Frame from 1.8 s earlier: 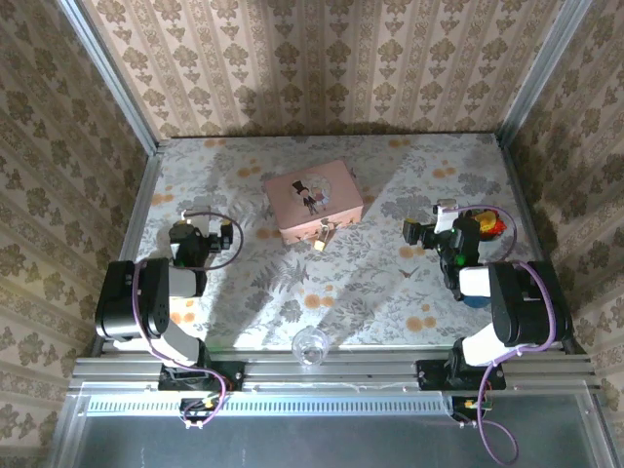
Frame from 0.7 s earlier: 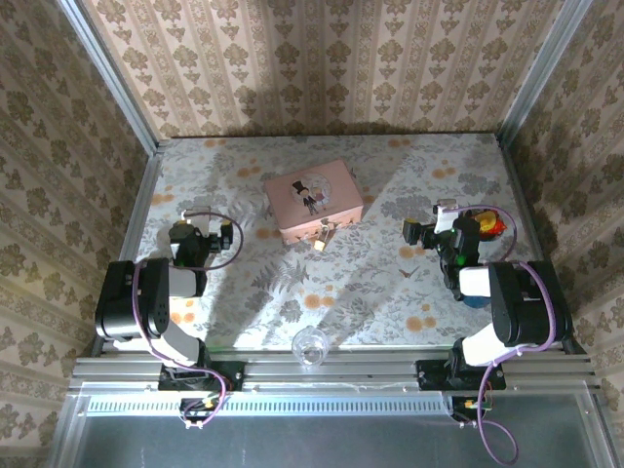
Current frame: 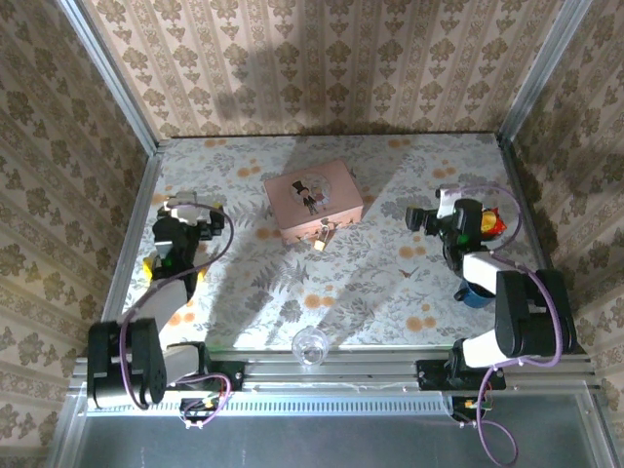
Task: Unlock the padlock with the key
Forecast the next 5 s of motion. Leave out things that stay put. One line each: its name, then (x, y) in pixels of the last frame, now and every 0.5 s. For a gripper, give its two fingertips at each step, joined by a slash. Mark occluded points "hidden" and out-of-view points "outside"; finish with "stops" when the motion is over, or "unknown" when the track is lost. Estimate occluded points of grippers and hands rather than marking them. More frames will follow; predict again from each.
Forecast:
robot's left gripper: (178, 205)/(214, 204) (210, 199)/(247, 201) (228, 207)/(264, 206) (231, 208)/(266, 206) (231, 209)/(266, 206) (232, 209)/(267, 206) (232, 209)/(267, 206) (230, 209)/(265, 206) (224, 209)/(259, 201) (239, 207)/(270, 201) (296, 202)/(321, 221)
robot's right gripper: (412, 209)/(443, 206) (414, 224)/(448, 228) (416, 260)/(439, 268) (419, 278)/(435, 286) (410, 281)/(422, 287) (402, 271)/(412, 276) (405, 274)/(411, 276) (408, 274)/(408, 275) (405, 266)/(405, 266) (391, 241)/(392, 241) (376, 221)/(377, 221)

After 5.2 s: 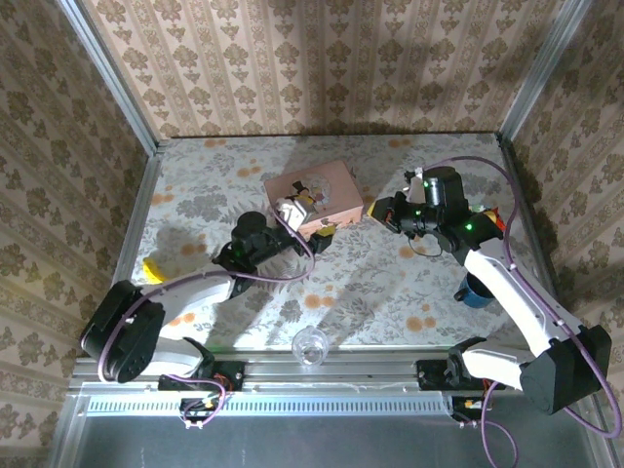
small metal key: (366, 214) (358, 213) (358, 213) (356, 212) (354, 212) (353, 213) (352, 213) (352, 215) (350, 217) hidden hidden
robot's left gripper: (313, 202)/(334, 226) (345, 203)/(357, 226) (357, 205)/(364, 219) (357, 213)/(362, 226) (358, 214)/(362, 224) (360, 218)/(362, 223) (360, 220)/(360, 221) (347, 213)/(347, 214) (343, 214)/(343, 215) (343, 215)/(343, 215) (337, 211)/(337, 212)
robot's right gripper: (369, 212)/(370, 213) (363, 209)/(363, 210) (362, 210)/(362, 210) (362, 210)/(362, 210) (360, 211)/(361, 211) (359, 212)/(360, 212) (359, 212)/(359, 212) (359, 208)/(366, 212) (350, 212)/(357, 217) (336, 216)/(344, 222) (334, 216)/(336, 218)

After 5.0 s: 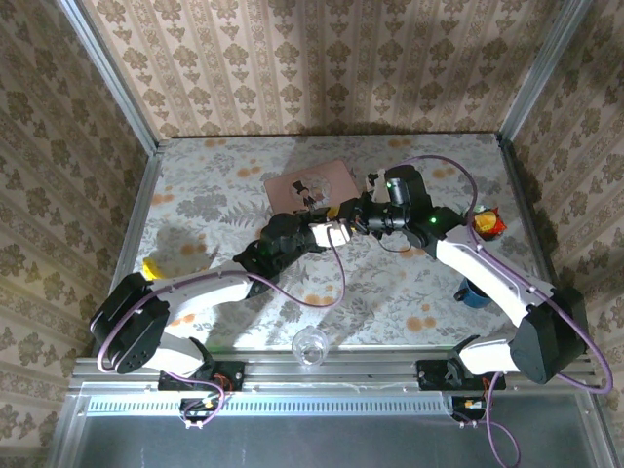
small metal key: hidden hidden hidden (344, 208) (349, 211) (352, 210) (351, 206) (348, 203) (345, 203) (343, 203) (326, 207)
robot's left gripper: (337, 211)/(337, 212) (335, 211)/(336, 211) (329, 197)/(340, 219) (313, 203)/(328, 229) (267, 180)/(294, 191) (275, 192)/(294, 186) (325, 196)/(334, 198) (338, 197)/(343, 201) (342, 197)/(344, 199) (343, 196)/(344, 197) (325, 202)/(325, 203)
robot's right gripper: (334, 216)/(336, 218) (334, 217)/(335, 217) (339, 219)/(340, 219) (346, 212)/(346, 212) (353, 217)/(353, 217) (358, 221)/(358, 221) (353, 210)/(354, 210) (352, 208)/(352, 208) (348, 210)/(348, 210) (346, 210)/(346, 210) (349, 216)/(359, 213)

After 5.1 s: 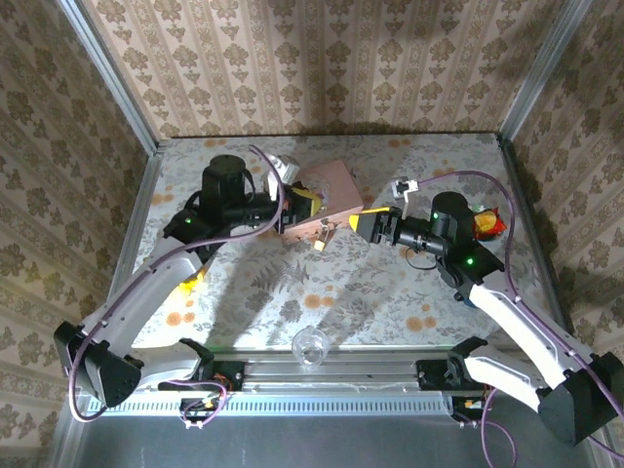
small metal key: (322, 208) (312, 235) (317, 242) (319, 245) (319, 246) stops
robot's left gripper: (319, 202)/(320, 203) (309, 230)/(309, 230) (315, 238)/(315, 238) (317, 240)/(317, 240) (318, 242)/(318, 242) (320, 244)/(320, 245) stops
robot's right gripper: (350, 219)/(362, 215) (352, 226)/(365, 218) (347, 229)/(356, 221) (346, 232)/(354, 223) (347, 233)/(354, 223) (348, 236)/(354, 226) (340, 246)/(343, 237) (325, 253)/(327, 245) (324, 246)/(328, 240) (335, 238)/(344, 232) (328, 247)/(332, 239)

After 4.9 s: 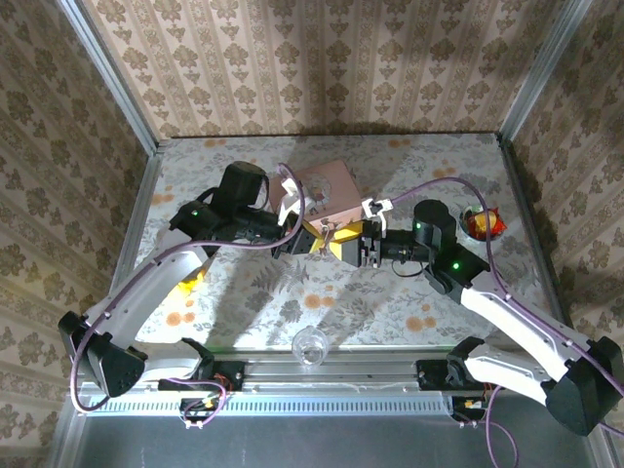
small metal key: (323, 249) (324, 245) (323, 242) (322, 241) (321, 241) (319, 240) (321, 239) (340, 241) (337, 235) (336, 232) (335, 229)
robot's left gripper: (322, 243)/(323, 243) (324, 239)/(325, 239) (323, 234)/(323, 234) (323, 234)/(323, 234) (323, 235)/(323, 235) (321, 233)/(321, 233) (290, 198)/(312, 212) (301, 211)/(321, 217) (335, 222)/(344, 227) (332, 222)/(336, 224) (334, 224)/(336, 225)
robot's right gripper: (331, 246)/(335, 236) (325, 249)/(328, 241) (322, 249)/(324, 243) (321, 248)/(322, 244) (321, 247)/(322, 243) (321, 244)/(321, 244) (327, 244)/(328, 244) (343, 247)/(344, 247) (338, 242)/(339, 242) (337, 239)/(337, 239) (336, 236)/(337, 235)

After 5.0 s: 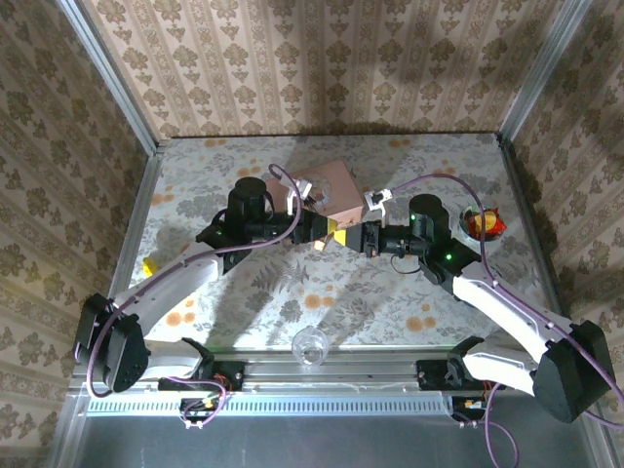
small metal key: (335, 229) (334, 228) (333, 227) (332, 225) (331, 223) (330, 221) (344, 229) (357, 236) (371, 244) stops
robot's left gripper: (334, 224)/(336, 225) (335, 223)/(335, 223) (333, 221)/(333, 221) (330, 216)/(331, 216) (331, 216)/(331, 216) (331, 216)/(331, 216) (317, 209)/(332, 212) (297, 227)/(332, 234) (295, 245)/(327, 251) (294, 249)/(322, 252) (287, 246)/(313, 248)
robot's right gripper: (336, 236)/(337, 235) (336, 234)/(337, 233) (336, 233)/(337, 232) (336, 232)/(339, 231) (334, 230)/(336, 229) (334, 228)/(334, 227) (339, 230)/(339, 230) (367, 242)/(368, 243) (375, 249)/(375, 249) stops

